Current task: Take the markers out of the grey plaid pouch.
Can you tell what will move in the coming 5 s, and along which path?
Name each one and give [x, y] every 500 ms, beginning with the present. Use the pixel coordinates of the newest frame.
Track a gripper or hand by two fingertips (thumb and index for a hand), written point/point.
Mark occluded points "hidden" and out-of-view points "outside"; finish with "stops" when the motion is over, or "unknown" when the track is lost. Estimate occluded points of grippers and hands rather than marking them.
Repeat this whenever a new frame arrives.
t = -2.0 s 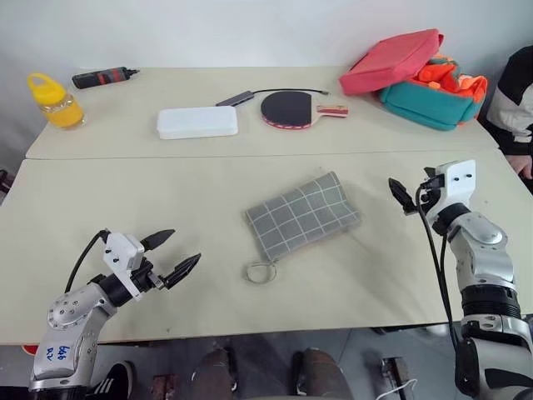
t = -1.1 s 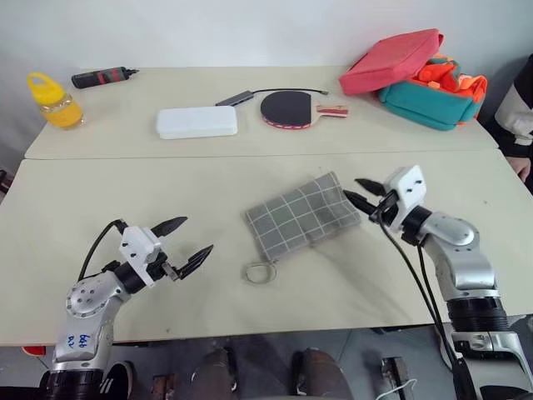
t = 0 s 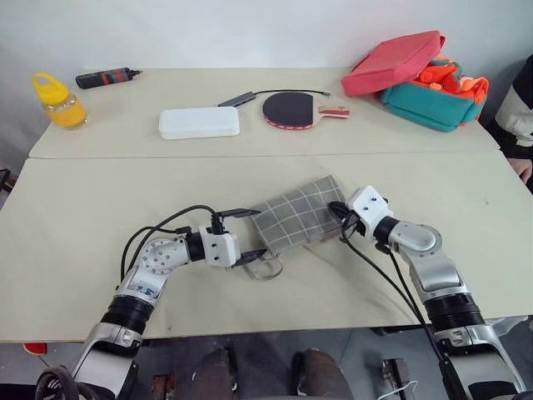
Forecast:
grey plaid pouch: [301, 216] [301, 214] [301, 209] [305, 205] [305, 204] [305, 204] [286, 204] [287, 202] [289, 199] [291, 200] [302, 207]
left gripper: [261, 212]/[268, 249] [278, 220]/[276, 238] [275, 218]/[272, 224] [277, 217]/[275, 222] [277, 216]/[275, 221] [277, 216]/[275, 221] [257, 220]/[254, 225] [249, 214]/[249, 220] [245, 210]/[247, 215] [246, 206]/[248, 212] [257, 213]/[259, 219]
right gripper: [329, 209]/[327, 204] [329, 209]/[327, 204] [322, 223]/[324, 212] [304, 258]/[317, 231] [266, 254]/[287, 233] [276, 245]/[278, 241] [331, 221]/[334, 218] [334, 210]/[336, 207] [317, 203]/[318, 199] [293, 201]/[294, 197] [283, 218]/[282, 209]

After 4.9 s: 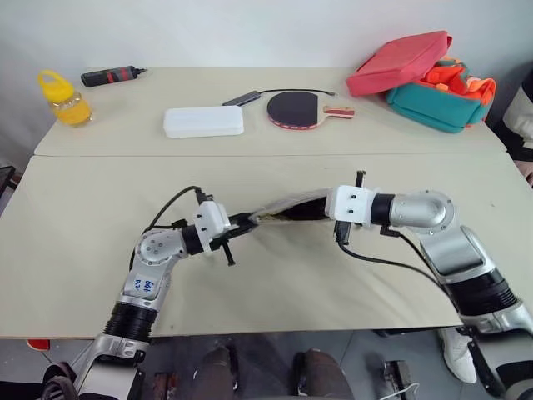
grey plaid pouch: [300, 206] [310, 209] [318, 211] [326, 214] [322, 215] [316, 211] [309, 206] [305, 203] [296, 199] [289, 195] [290, 196]
black marker with red cap: hidden [313, 209] hidden hidden hidden hidden [305, 198] [322, 192] [351, 189] [373, 187] [374, 187]
left gripper: [257, 213]/[258, 219] [259, 210]/[261, 217] [273, 213]/[276, 219] [287, 216]/[291, 220] [284, 219]/[288, 223] [276, 213]/[280, 217] [269, 207]/[273, 210] [264, 209]/[268, 212] [254, 206]/[258, 210] [247, 204]/[251, 208] [249, 205]/[253, 208]
right gripper: [279, 216]/[279, 211] [297, 226]/[296, 201] [301, 225]/[298, 205] [306, 224]/[301, 209] [304, 222]/[301, 213] [304, 212]/[302, 205] [305, 202]/[304, 197] [319, 192]/[320, 188] [342, 187]/[343, 182] [360, 184]/[363, 179] [365, 150]/[379, 128]

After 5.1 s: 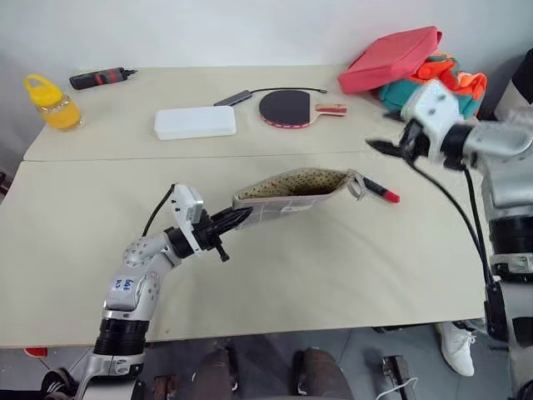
grey plaid pouch: [291, 196] [294, 194] [304, 198] [321, 207] [320, 211] [317, 209] [315, 212] [297, 221] [301, 218] [302, 202] [298, 198]
black marker with red cap: [374, 188] [375, 202] [376, 201] [371, 201] [371, 201] [369, 200] [367, 199] hidden hidden [367, 199] [367, 199]
left gripper: [249, 205]/[253, 208] [253, 202]/[257, 206] [262, 207]/[266, 210] [289, 213]/[293, 217] [287, 219]/[291, 223] [284, 219]/[288, 223] [281, 224]/[286, 229] [268, 217]/[272, 221] [270, 220]/[274, 223] [267, 201]/[272, 204] [262, 202]/[266, 207]
right gripper: [366, 141]/[383, 115] [316, 188]/[312, 168] [297, 205]/[294, 193] [303, 222]/[294, 203] [301, 226]/[293, 210] [299, 221]/[293, 210] [295, 227]/[291, 219] [278, 236]/[272, 223] [281, 235]/[276, 227] [293, 208]/[291, 202] [311, 198]/[311, 193]
bystander's hand: outside [524, 177]/[531, 183] [524, 177]/[531, 183] [522, 177]/[530, 184] [522, 175]/[529, 183] [519, 174]/[526, 182] [515, 172]/[522, 180] [511, 171]/[517, 180] [511, 171]/[517, 180] [518, 174]/[525, 183] [516, 173]/[524, 181]

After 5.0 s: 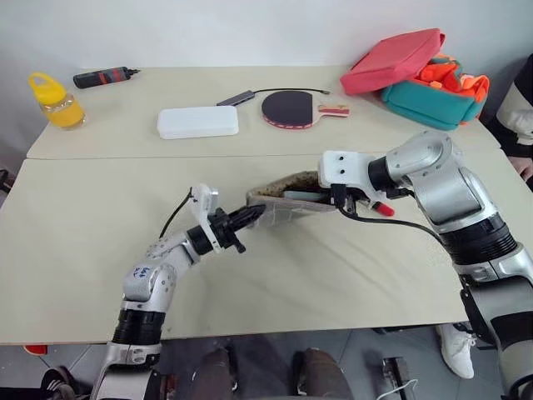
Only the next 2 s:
grey plaid pouch: [298, 198] [272, 188] [227, 173] [177, 180] [178, 187]
green highlighter: [314, 198] [292, 146] [331, 166] [341, 202] [336, 224]
left gripper: [262, 202]/[266, 207] [232, 193]/[236, 196] [182, 175]/[187, 178] [159, 206]/[163, 209] [167, 204]/[194, 231]
right gripper: [311, 198]/[311, 193] [290, 158]/[297, 143] [326, 173]/[333, 160] [336, 208]/[343, 198] [331, 233]/[343, 200]

